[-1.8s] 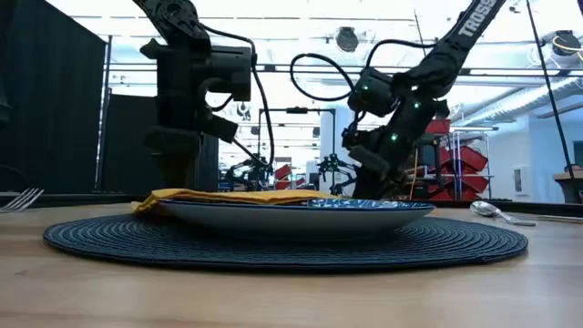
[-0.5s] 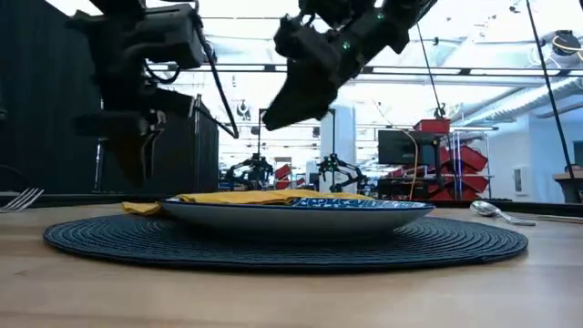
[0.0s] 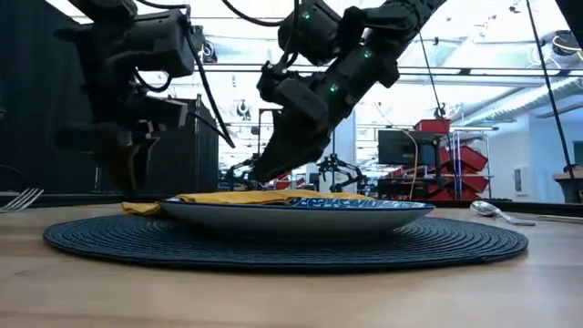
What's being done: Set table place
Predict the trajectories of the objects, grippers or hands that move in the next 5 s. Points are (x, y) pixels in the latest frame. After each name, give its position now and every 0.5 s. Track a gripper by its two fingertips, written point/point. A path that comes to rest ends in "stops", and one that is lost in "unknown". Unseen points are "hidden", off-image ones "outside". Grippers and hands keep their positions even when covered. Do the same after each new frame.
yellow cloth napkin: (251, 198) (251, 198) (252, 198) (254, 198) (257, 195) (255, 195) (255, 195) (255, 195) (255, 172) (287, 117) (302, 95)
left gripper: (129, 198)/(141, 192) (128, 199)/(144, 193) (124, 212)/(139, 207) (135, 213)/(140, 210) (169, 187)/(173, 185) (164, 189)/(169, 187) (164, 188)/(169, 186) (165, 189)/(170, 187) (175, 169)/(180, 167) (212, 62)/(217, 60) outside
right gripper: (258, 182)/(250, 175) (251, 176)/(242, 167) (249, 175)/(240, 165) (248, 174)/(239, 165) (238, 161)/(231, 155) (242, 194)/(233, 186) (240, 208)/(231, 203) (241, 207)/(237, 204) (252, 148)/(249, 144) (281, 17)/(277, 14) outside

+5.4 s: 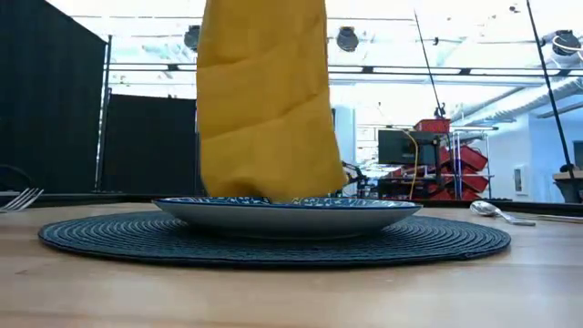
yellow cloth napkin: (266, 93) (315, 100) (303, 83) (268, 66) (264, 85) (275, 123) (279, 146) (278, 153) (277, 159) (276, 165) (275, 167)
left gripper: outside (250, 10)/(254, 7) outside outside outside (231, 29)/(235, 26) (231, 78)/(235, 76) (232, 88)/(236, 86) (230, 100)/(234, 98) (227, 112)/(232, 110) (225, 116)/(230, 114)
right gripper: outside outside outside outside (310, 17)/(306, 15) (313, 64)/(309, 61) (318, 109)/(314, 106) (328, 131)/(323, 128) (322, 140)/(318, 137) (316, 149)/(312, 146) (316, 152)/(312, 149)

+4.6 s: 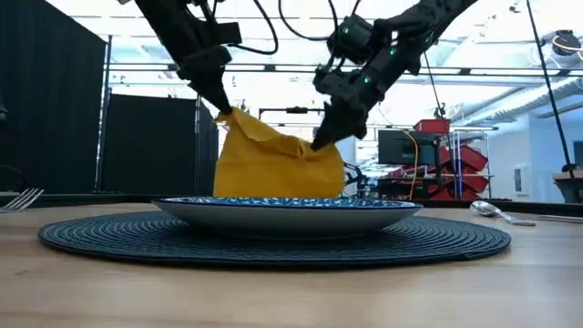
yellow cloth napkin: (276, 167) (275, 167) (274, 168) (273, 174) (269, 182) (268, 184) (267, 185) (266, 186) (268, 191) stops
left gripper: (227, 114)/(231, 112) (225, 116)/(230, 114) (223, 118)/(228, 117) (217, 137)/(222, 135) (221, 153)/(226, 151) (219, 161)/(224, 159) (221, 161)/(226, 160) (222, 162)/(227, 160) (227, 162)/(237, 160) (220, 184)/(233, 182) (215, 201)/(227, 198)
right gripper: (314, 150)/(311, 148) (317, 152)/(313, 149) (320, 154)/(315, 151) (327, 158)/(322, 154) (342, 167)/(333, 161) (348, 169)/(341, 165) (350, 172)/(344, 167) (352, 174)/(347, 170) (350, 173)/(345, 169) (347, 171)/(341, 168) (345, 170)/(340, 168)

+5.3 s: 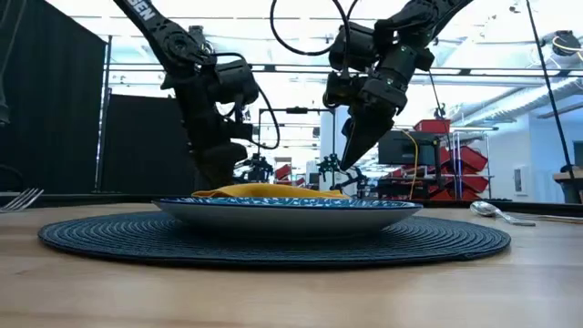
left gripper: (216, 201)/(226, 200) (219, 205)/(226, 203) (220, 204)/(226, 203) (224, 201)/(230, 199) (239, 180)/(244, 178) (232, 146)/(238, 144) (234, 126)/(240, 122) (233, 121)/(239, 117) stops
right gripper: (345, 170)/(340, 168) (345, 170)/(340, 168) (345, 170)/(339, 168) (345, 170)/(339, 168) (344, 169)/(339, 167) (336, 162)/(329, 158) (321, 171)/(315, 166) (318, 193)/(312, 189) (335, 195)/(328, 193) stops

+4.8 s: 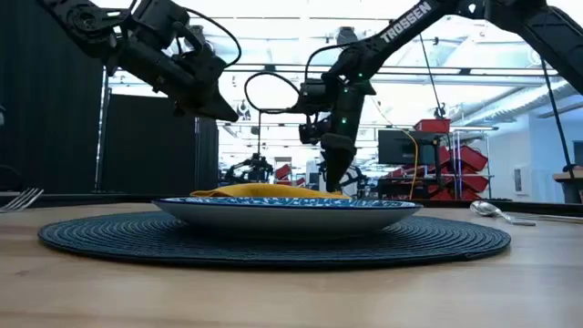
left gripper: (233, 122)/(239, 118) (233, 122)/(239, 118) (233, 122)/(239, 118) (233, 122)/(239, 118) (234, 127)/(239, 123) (236, 152)/(242, 148) (235, 169)/(242, 165) (233, 186)/(243, 182) (227, 198)/(237, 194) (226, 202)/(236, 198) (228, 201)/(235, 198)

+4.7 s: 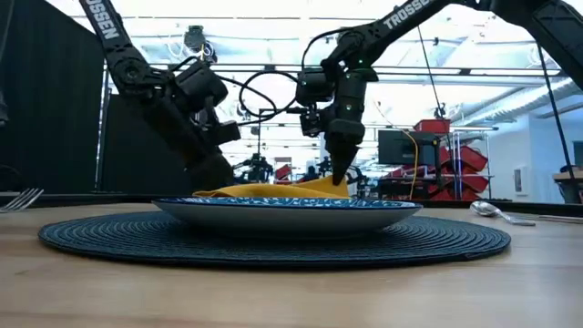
yellow cloth napkin: (276, 191) (275, 191) (277, 184) (284, 165) (286, 157) (284, 157) (282, 151) (281, 146) (290, 109) (300, 138) (312, 160)
left gripper: (228, 201)/(237, 198) (228, 201)/(235, 199) (232, 178)/(237, 176) (234, 130)/(239, 128) (226, 118)/(230, 116) (227, 118)/(231, 116) (239, 97)/(243, 94) (251, 76)/(255, 73) (256, 26)/(260, 24) (249, 74)/(253, 71) (249, 129)/(254, 126)
right gripper: (338, 186)/(333, 184) (338, 186)/(333, 184) (335, 168)/(331, 166) (333, 130)/(329, 127) (337, 116)/(332, 114) (330, 116)/(325, 114) (326, 103)/(321, 101) (322, 90)/(317, 87) (331, 39)/(326, 37) (338, 76)/(333, 73) (344, 112)/(339, 110)

